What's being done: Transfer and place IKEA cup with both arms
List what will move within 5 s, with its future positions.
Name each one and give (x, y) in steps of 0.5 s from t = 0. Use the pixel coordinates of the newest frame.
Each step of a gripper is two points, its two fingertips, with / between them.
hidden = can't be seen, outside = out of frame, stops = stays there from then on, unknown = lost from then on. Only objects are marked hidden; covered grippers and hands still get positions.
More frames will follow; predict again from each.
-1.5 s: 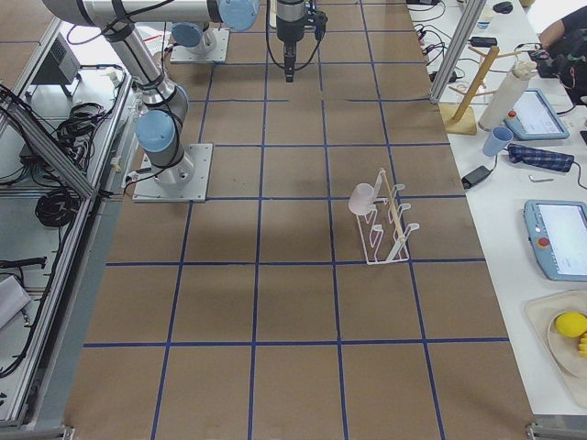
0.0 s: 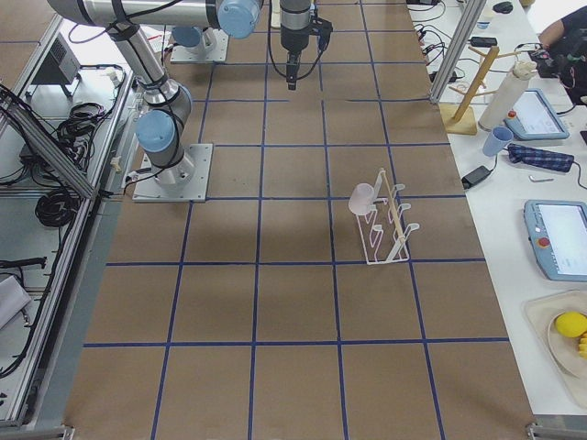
robot's right gripper: (296, 71)/(292, 90) (307, 90)/(306, 111) (321, 122)/(325, 144) (337, 155)/(345, 177) (350, 174)/(359, 196) (355, 181)/(363, 203) (359, 184)/(368, 206) (360, 185)/(368, 206) (361, 188)/(368, 204) (363, 187)/(370, 202) (365, 182)/(372, 197)

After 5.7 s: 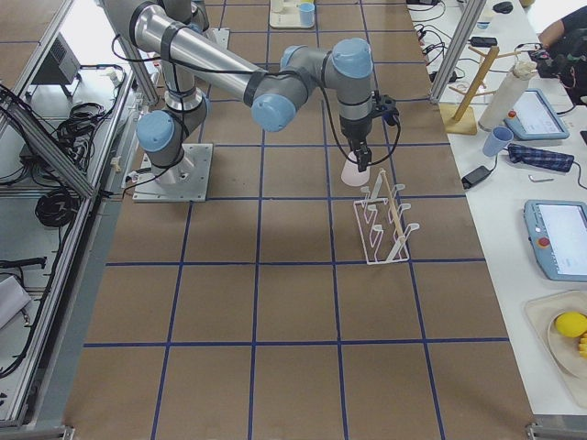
pale pink cup: (356, 170) (345, 126) (335, 84) hidden hidden hidden hidden hidden hidden hidden hidden
robot's left gripper: outside outside outside (302, 7)/outside (308, 8)/outside (316, 6)/outside (314, 11)/outside (313, 9)/outside (318, 5)/outside outside outside
robot's right gripper: (356, 157)/(363, 172) (344, 115)/(350, 130) (337, 69)/(338, 84) (322, 17)/(321, 36) outside/(324, 8) outside/(324, 8) outside outside outside/(317, 0) stops

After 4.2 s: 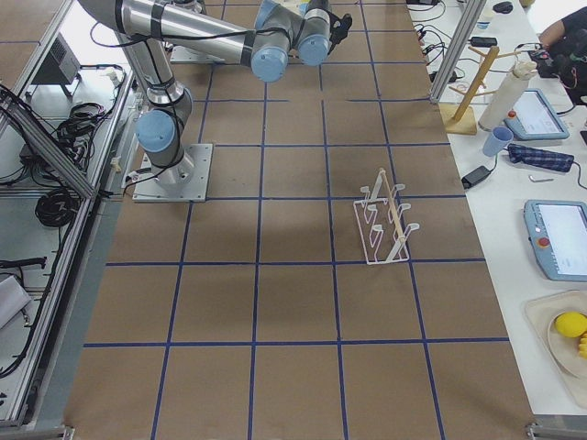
robot's left gripper: (319, 3)/outside outside outside outside outside (313, 12)/(314, 12) (304, 12)/(304, 12) (291, 3)/(291, 3) outside (280, 2)/(280, 3) (282, 6)/(281, 7)
robot's right gripper: outside/(317, 1) outside/(318, 4) outside/(318, 4) outside/(318, 9) (350, 2)/(332, 25) (332, 34)/(315, 59) (312, 56)/(297, 80) (297, 64)/(287, 83) stops

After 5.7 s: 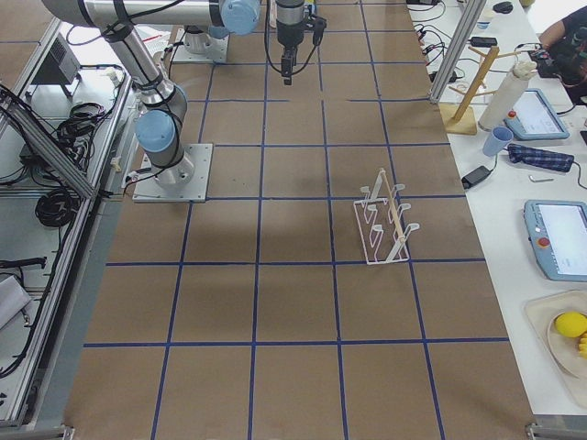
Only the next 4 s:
robot's left gripper: (281, 9)/(281, 9) (281, 10)/(281, 10) (282, 11)/(281, 12) (283, 9)/(281, 11) outside/(284, 1) outside outside outside outside

